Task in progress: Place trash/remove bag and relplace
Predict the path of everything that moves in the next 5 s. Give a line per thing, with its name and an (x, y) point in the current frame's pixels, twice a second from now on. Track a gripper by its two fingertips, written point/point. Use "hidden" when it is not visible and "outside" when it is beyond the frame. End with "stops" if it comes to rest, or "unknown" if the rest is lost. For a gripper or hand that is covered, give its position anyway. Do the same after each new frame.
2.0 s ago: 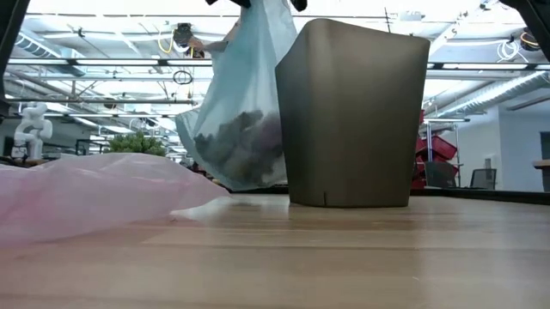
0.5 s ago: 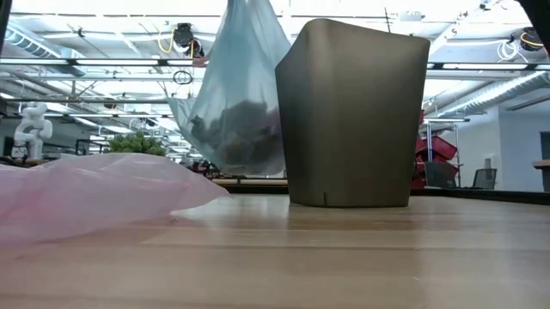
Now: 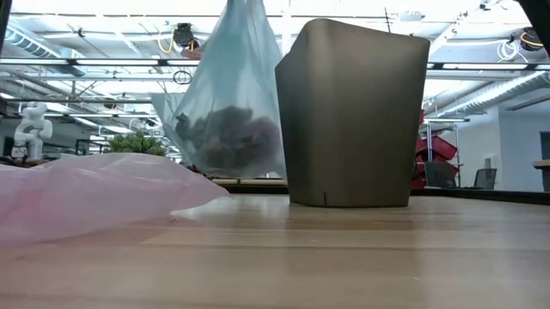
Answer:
blue filled trash bag: (233, 101) (234, 101) (237, 101) (236, 108) (235, 114) (235, 120) (230, 110) (228, 103) (229, 101) stops
robot's left gripper: outside outside outside outside outside outside outside outside (250, 1)/(250, 1) outside outside

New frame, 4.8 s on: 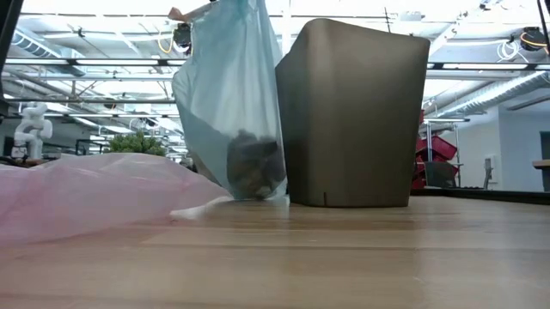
blue filled trash bag: (230, 99) (230, 97) (229, 95) (227, 94) (227, 83) (230, 47) (247, 39) (228, 39) hidden hidden hidden
dark grey trash bin: (351, 114) (351, 114) (351, 114) (351, 114) (351, 114) (351, 114) (351, 114) (351, 114) (272, 103) (224, 96) (224, 96)
pink empty trash bag: (86, 197) (86, 197) (86, 197) (86, 197) (86, 197) (86, 197) (86, 197) (86, 197) (71, 195) (62, 194) (62, 194)
robot's right gripper: outside outside outside outside outside outside (360, 23)/(360, 23) (379, 82)/(379, 82) (320, 32)/(320, 32) outside outside

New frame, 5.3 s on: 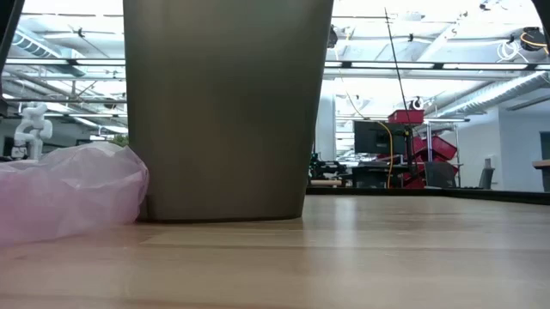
blue filled trash bag: hidden hidden (331, 21) (350, 39) (366, 73) (383, 114) (409, 133) (409, 117) (389, 122) (410, 133) (390, 141)
robot's right gripper: outside outside outside outside (350, 9)/(350, 9) (376, 61)/(376, 61) (409, 57)/(409, 57) (374, 44)/(374, 44) (384, 48)/(384, 48) (386, 86)/(386, 86) (379, 91)/(379, 91)

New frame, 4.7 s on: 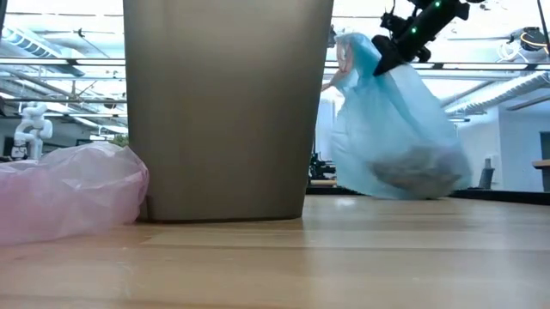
blue filled trash bag: (395, 129) (387, 149) (388, 155) (387, 153) (386, 150) (385, 149) (386, 157) stops
robot's right gripper: (375, 72)/(375, 72) (385, 112)/(385, 112) (394, 128)/(395, 128) (379, 80)/(390, 81) (386, 63)/(392, 64) (384, 79)/(398, 82) (383, 110)/(384, 110) (377, 109)/(377, 109) (377, 14)/(380, 15) (372, 8)/(378, 10) outside

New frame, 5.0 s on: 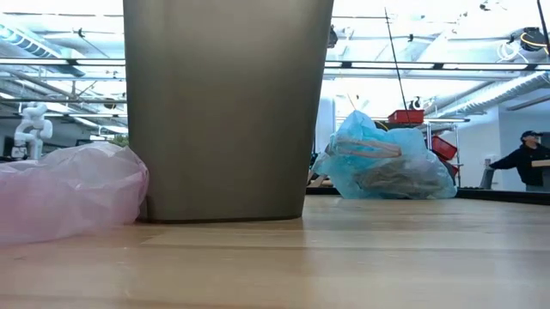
pink empty trash bag: (62, 194) (62, 194) (62, 194) (62, 194) (62, 194) (62, 194) (62, 194) (55, 176) (83, 79) (107, 9) hidden
robot's right gripper: outside outside outside outside outside (374, 24)/(375, 25) (372, 21)/(375, 25) (370, 17)/(372, 21) outside/(366, 1) outside outside

